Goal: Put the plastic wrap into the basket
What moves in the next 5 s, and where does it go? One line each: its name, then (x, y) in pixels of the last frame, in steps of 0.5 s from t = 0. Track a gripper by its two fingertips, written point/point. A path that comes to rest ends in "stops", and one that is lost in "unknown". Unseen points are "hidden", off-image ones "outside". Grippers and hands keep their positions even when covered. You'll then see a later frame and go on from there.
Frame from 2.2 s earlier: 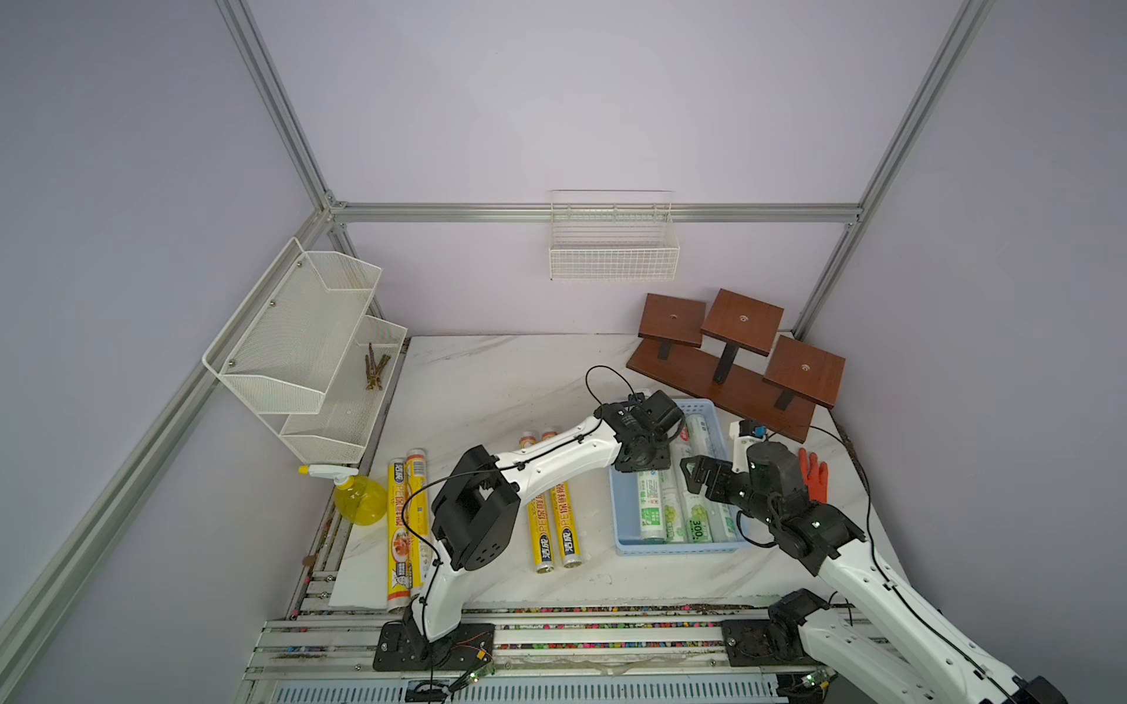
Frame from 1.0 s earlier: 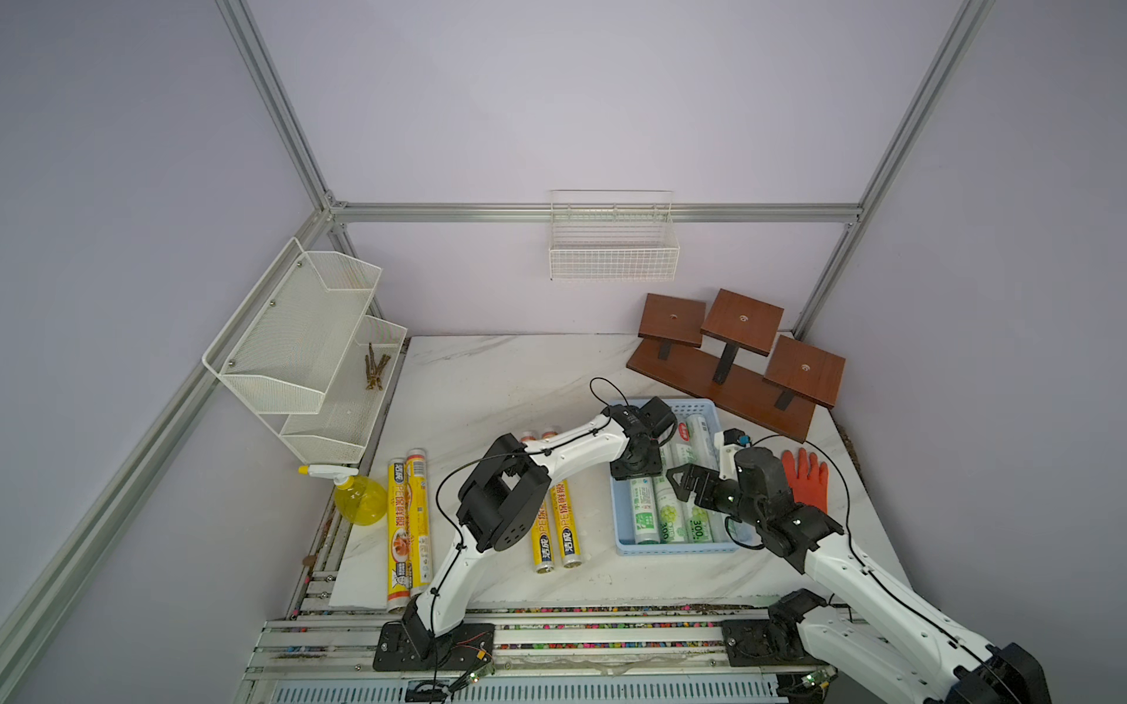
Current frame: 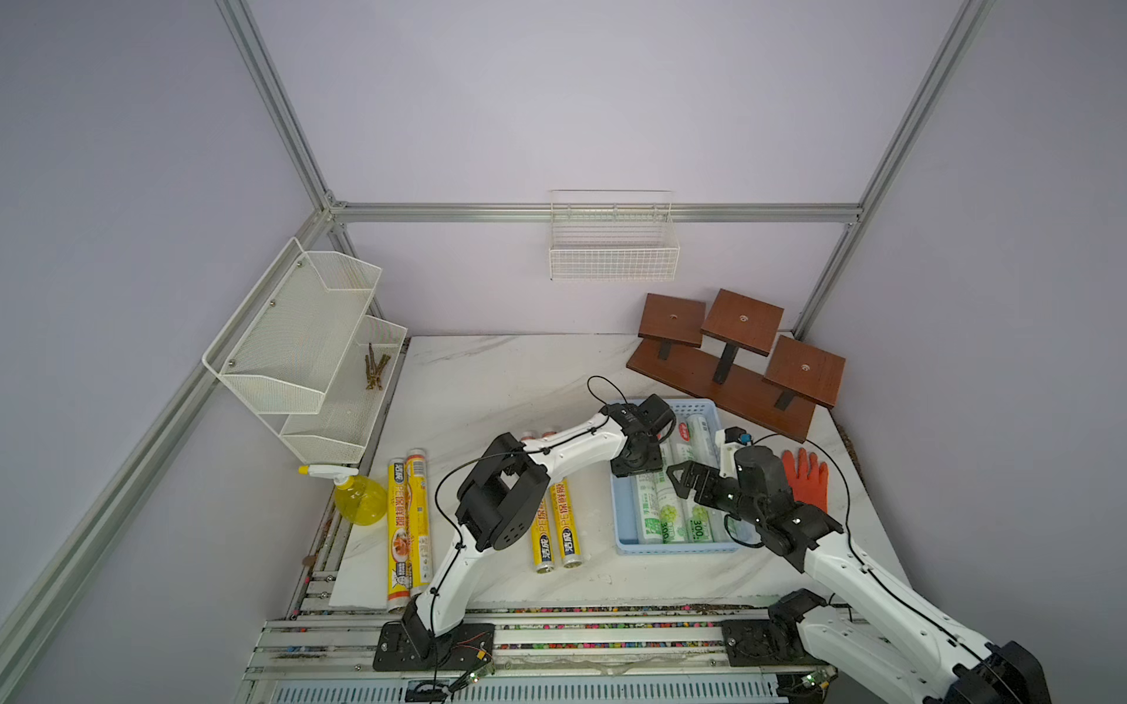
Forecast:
yellow plastic wrap roll: (560, 498) (560, 498) (560, 498) (560, 498) (560, 498) (560, 498) (560, 498) (560, 498) (561, 498) (565, 494) (581, 475)
robot's left gripper: (632, 470)/(654, 467) (632, 469)/(657, 465) (631, 456)/(658, 451) (581, 447)/(606, 443) (516, 475)/(543, 468) (541, 483)/(567, 476) (551, 486)/(578, 480) (549, 491)/(575, 487) (551, 494)/(574, 490) (554, 492)/(571, 490) (573, 466)/(591, 463)
robot's right gripper: (668, 470)/(702, 480) (669, 469)/(702, 480) (668, 468)/(701, 479) (650, 461)/(674, 466) (577, 480)/(610, 470) (590, 471)/(631, 465) (600, 478)/(640, 474) (594, 485)/(633, 480) (595, 485)/(634, 480) (601, 480)/(641, 476) (617, 467)/(657, 467)

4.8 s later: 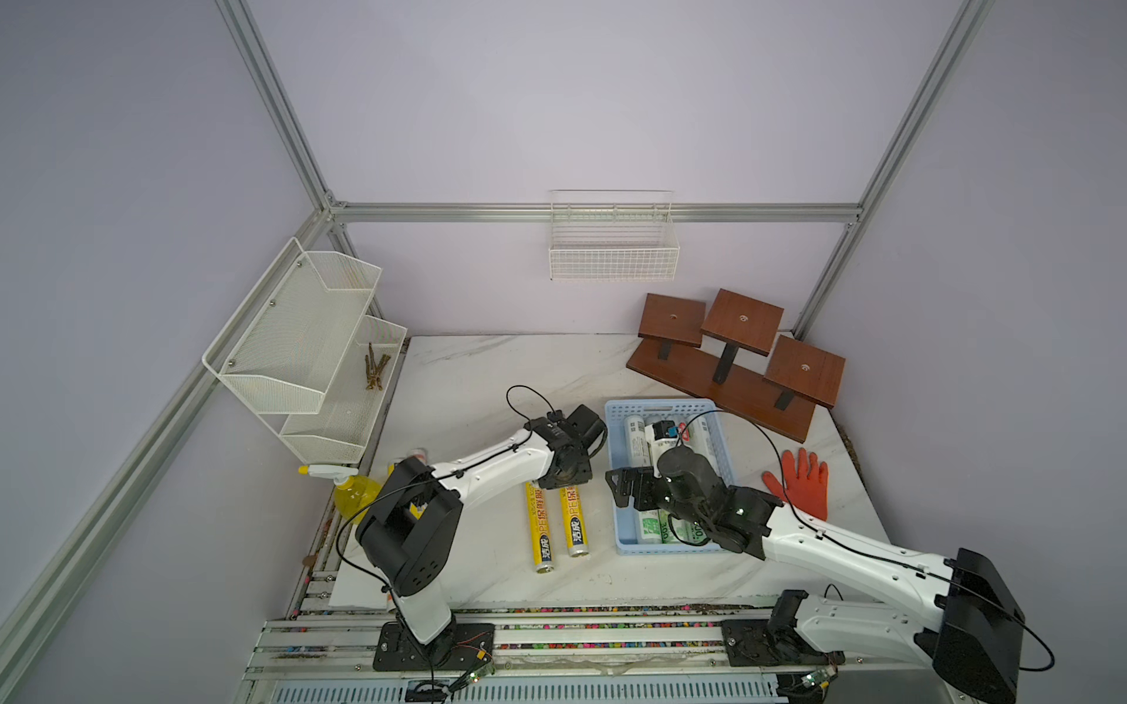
yellow plastic wrap roll: (569, 486) (600, 459) (629, 451) (630, 464) (629, 473) (627, 478) stops
robot's left gripper: (560, 478)/(577, 475) (592, 455)/(610, 453) (627, 445)/(645, 443) (624, 457)/(641, 456) (625, 468)/(642, 467) (619, 471)/(641, 470) (618, 470)/(640, 468) (616, 470)/(639, 467) (600, 458)/(624, 453) (517, 472)/(546, 462) (516, 491)/(546, 484)
robot's right gripper: (607, 474)/(647, 472) (636, 458)/(675, 462) (675, 454)/(712, 467) (673, 457)/(709, 469) (670, 460)/(707, 472) (668, 462)/(704, 474) (668, 462)/(704, 474) (669, 461)/(705, 474) (670, 458)/(702, 468) (612, 477)/(643, 473) (575, 492)/(614, 476)

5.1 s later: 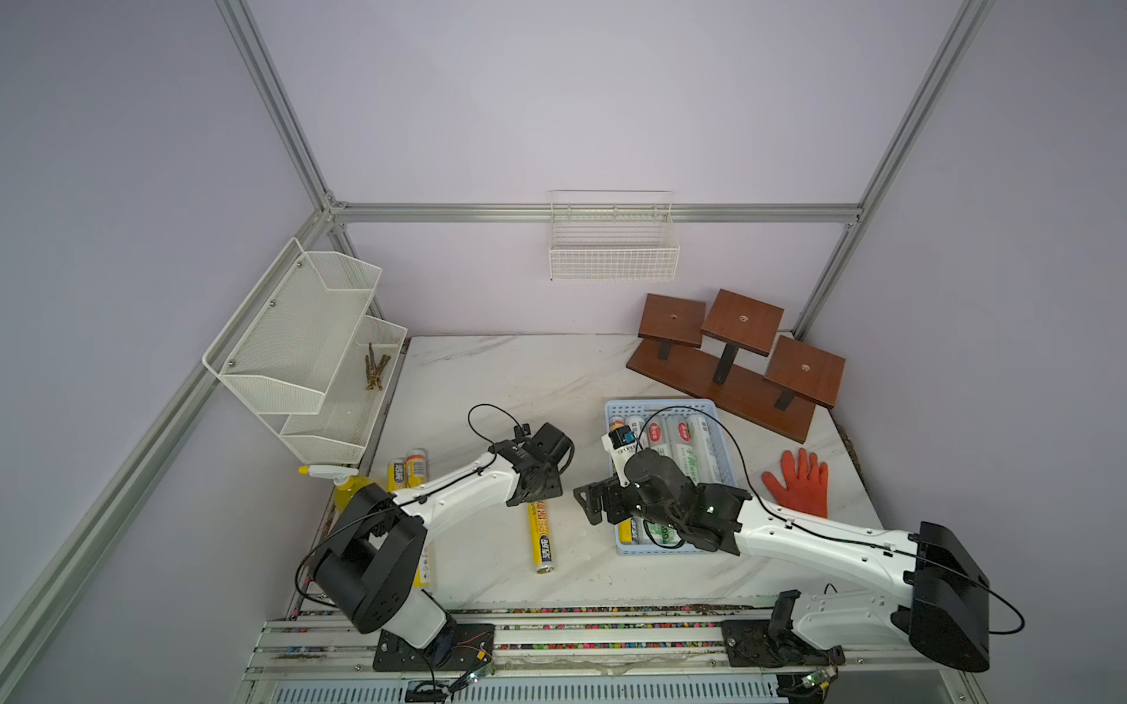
yellow plastic wrap roll: (535, 502) (535, 502) (535, 502) (537, 499) (551, 463) (635, 448) (682, 457) (694, 467) (700, 472) stops
robot's left gripper: (520, 491)/(549, 485) (518, 496)/(546, 490) (520, 502)/(545, 497) (524, 499)/(541, 496) (548, 461)/(564, 455) (637, 444)/(653, 439) (679, 456)/(695, 452) (690, 462)/(705, 457) (696, 466)/(711, 460) stops
robot's right gripper: (574, 492)/(614, 477) (570, 493)/(609, 480) (571, 493)/(610, 479) (577, 488)/(617, 477) (617, 461)/(658, 457) (691, 437)/(728, 451) (722, 447)/(759, 467) (714, 458)/(748, 477) stops

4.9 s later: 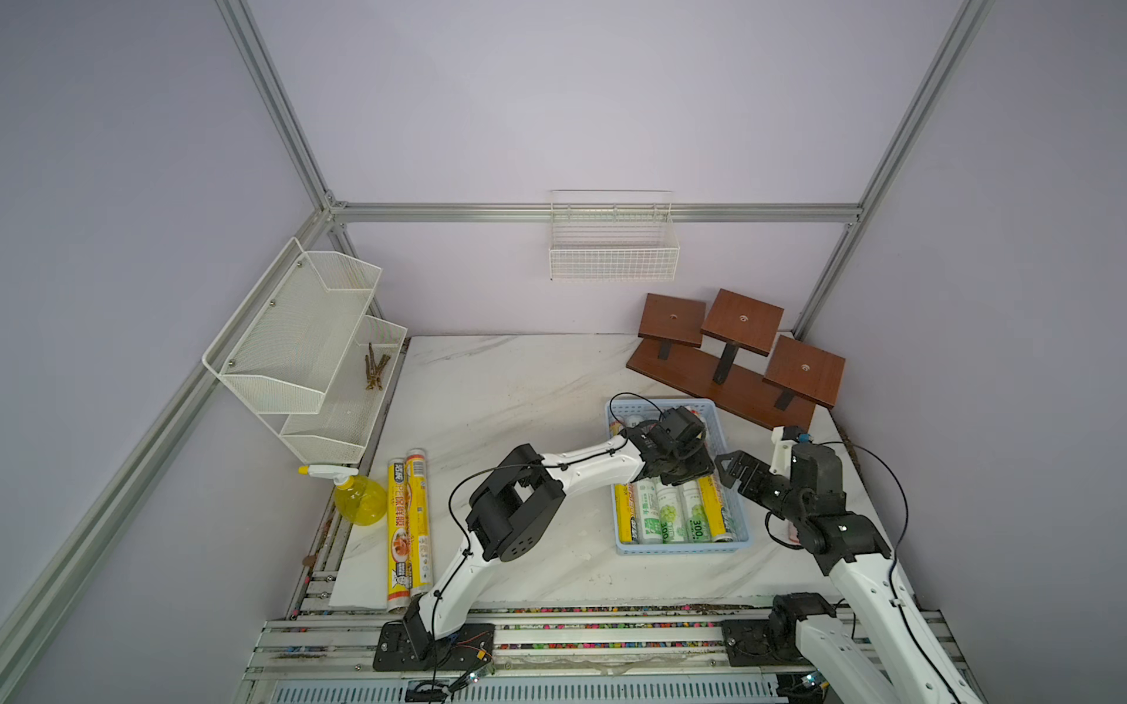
yellow plastic wrap roll: (419, 519) (419, 519) (419, 519) (419, 519) (419, 519) (419, 519) (418, 521) (442, 512) (450, 508) (461, 503) (493, 488)
robot's left gripper: (696, 473)/(714, 466) (689, 472)/(710, 467) (651, 456)/(678, 453) (537, 450)/(574, 443) (454, 489)/(496, 474) (412, 526)/(449, 500) (413, 526)/(448, 500) (440, 524)/(469, 503) (443, 522)/(468, 503) (447, 511)/(465, 500) (487, 485)/(502, 478)
robot's right gripper: (717, 458)/(751, 477) (715, 460)/(749, 480) (703, 456)/(730, 468) (637, 478)/(662, 471) (568, 504)/(599, 480) (510, 515)/(545, 491) (506, 515)/(541, 494) (511, 511)/(546, 491) (530, 501)/(566, 483) (531, 505)/(566, 488) (549, 486)/(587, 474)

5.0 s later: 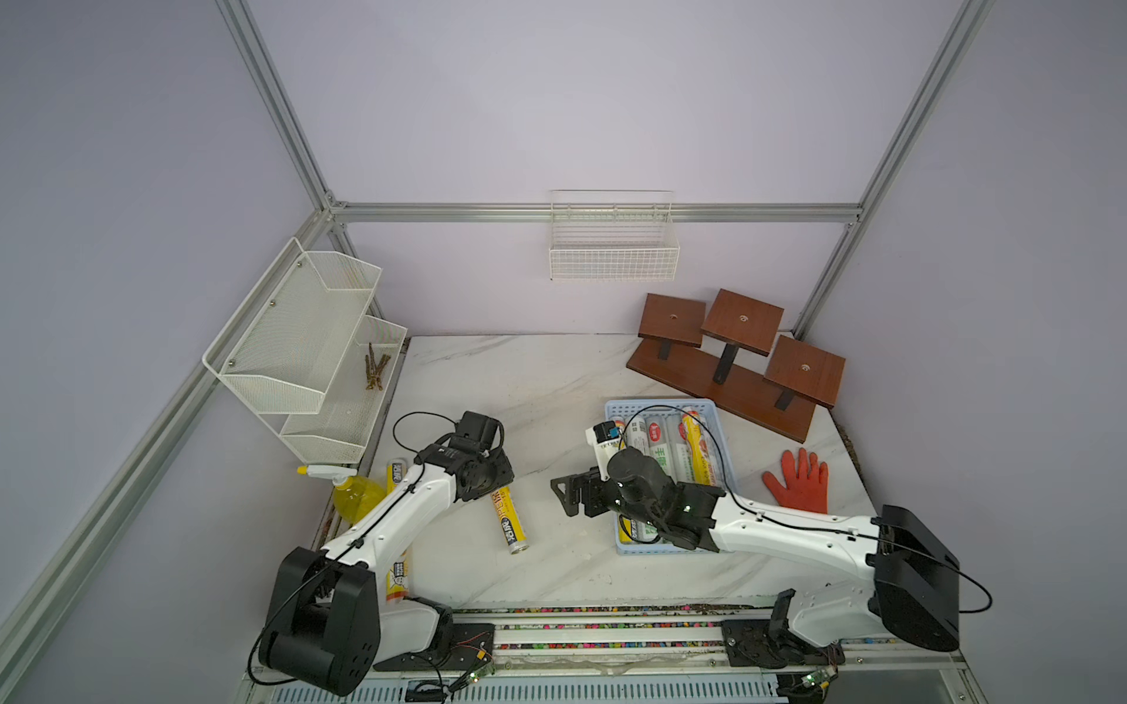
yellow plastic wrap roll: (495, 488) (579, 440) (660, 452) (672, 462) (679, 468) stops
robot's left gripper: (491, 481)/(507, 473) (578, 439)/(594, 433) (658, 451)/(674, 447) (673, 461)/(689, 456) (675, 466)/(690, 461) (674, 471)/(691, 465) (673, 470)/(694, 463) (645, 457)/(674, 450) (517, 470)/(548, 462) (419, 516)/(455, 488) (385, 541)/(421, 506)
robot's right gripper: (552, 482)/(591, 471) (628, 441)/(665, 444) (702, 447)/(740, 464) (696, 460)/(732, 475) (693, 468)/(730, 482) (691, 472)/(728, 485) (691, 473)/(728, 486) (667, 471)/(694, 476) (583, 499)/(611, 491) (521, 512)/(553, 498) (496, 524)/(528, 510)

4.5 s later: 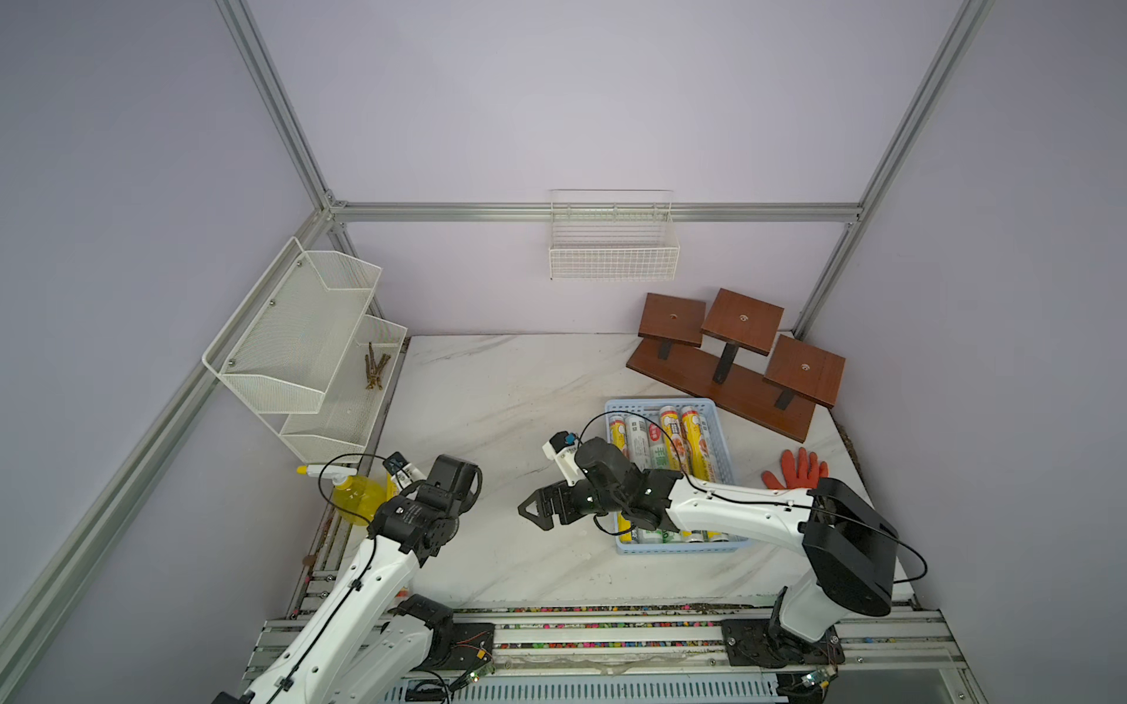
yellow plastic wrap roll: (398, 532) (405, 528) (412, 525) (423, 517) (435, 511) (449, 504) (482, 494) (548, 466) (611, 453) (645, 463) (653, 472)
robot's left gripper: (415, 517)/(451, 489) (385, 542)/(421, 507) (388, 542)/(421, 508) (419, 530)/(446, 502) (433, 520)/(455, 501) (443, 510)/(457, 499) (477, 495)/(492, 486) (543, 451)/(559, 445) (618, 451)/(635, 448) (642, 461)/(659, 456) (651, 470)/(667, 465)
robot's right gripper: (518, 513)/(550, 499) (495, 524)/(527, 510) (480, 521)/(512, 516) (477, 515)/(510, 512) (494, 510)/(528, 510) (495, 496)/(528, 496) (514, 481)/(549, 480) (594, 443)/(630, 445) (661, 452)/(703, 460) (677, 464)/(720, 473) (677, 474)/(721, 482)

